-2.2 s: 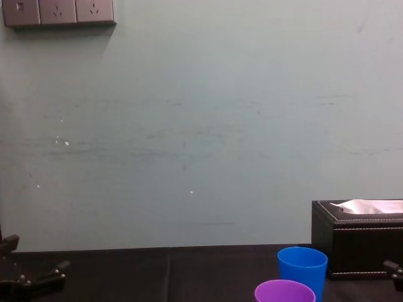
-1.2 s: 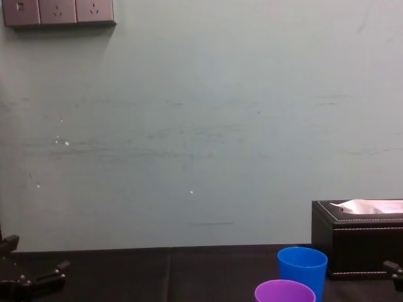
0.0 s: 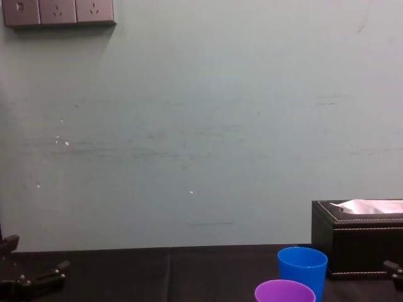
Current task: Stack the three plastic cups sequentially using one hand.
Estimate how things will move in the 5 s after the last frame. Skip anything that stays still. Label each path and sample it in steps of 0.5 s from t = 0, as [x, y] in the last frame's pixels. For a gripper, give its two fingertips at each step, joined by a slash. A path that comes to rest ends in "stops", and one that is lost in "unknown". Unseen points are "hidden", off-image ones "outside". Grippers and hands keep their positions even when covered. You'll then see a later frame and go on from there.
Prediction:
right gripper: [386, 265]/[402, 245] [398, 258]/[402, 240] outside outside outside outside outside outside outside outside outside

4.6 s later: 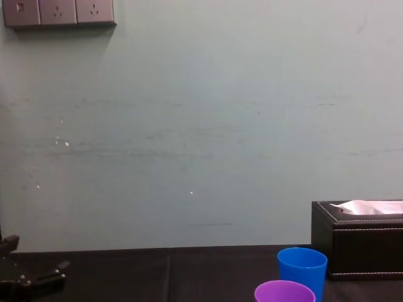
yellow plastic cup: hidden hidden [356, 301] [336, 224] [315, 206] [306, 213] [304, 219] [303, 225] [301, 233] [301, 243] [301, 255]
right gripper: outside outside [324, 301]/[373, 300] [309, 217]/[351, 213] [291, 199]/[329, 196] [283, 206]/[320, 202] [282, 213]/[318, 208] [281, 219]/[316, 214] [280, 227]/[315, 222] [279, 234]/[315, 227] [279, 236]/[318, 228]

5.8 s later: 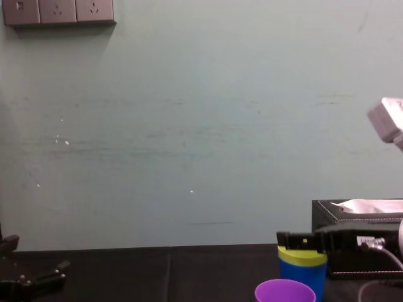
right gripper: [279, 238]/[323, 230] outside outside outside outside outside outside outside outside [259, 301]/[320, 301] [252, 301]/[309, 301]

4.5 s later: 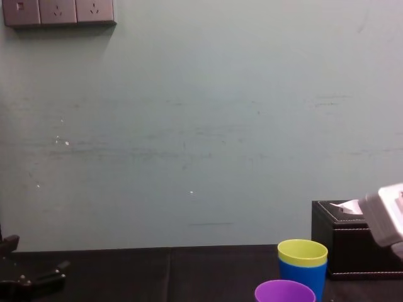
purple plastic cup: [285, 301] [285, 301] [289, 301] [289, 301] [289, 301] [291, 293] [296, 253] [300, 231] [304, 209] [305, 213] [305, 222]
right gripper: [259, 301]/[320, 301] [252, 301]/[309, 301] [260, 301]/[305, 301] [260, 301]/[305, 301] [260, 301]/[306, 300] [260, 293]/[309, 285] [264, 254]/[314, 241] [269, 231]/[317, 220] [275, 207]/[321, 198] [276, 211]/[321, 201] [277, 221]/[321, 210]

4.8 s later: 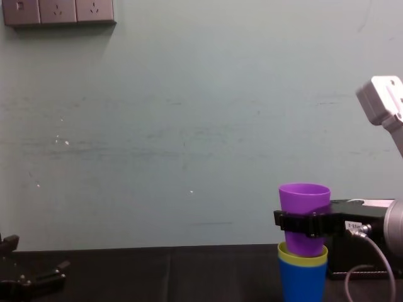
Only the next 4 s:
purple plastic cup: [305, 219] [305, 228] [303, 266] stops
right gripper: [276, 217]/[321, 207] [278, 226]/[322, 215] [273, 227]/[327, 213] [276, 204]/[321, 191] [318, 244]/[365, 226] [362, 278]/[389, 260] [389, 298]/[402, 279] stops

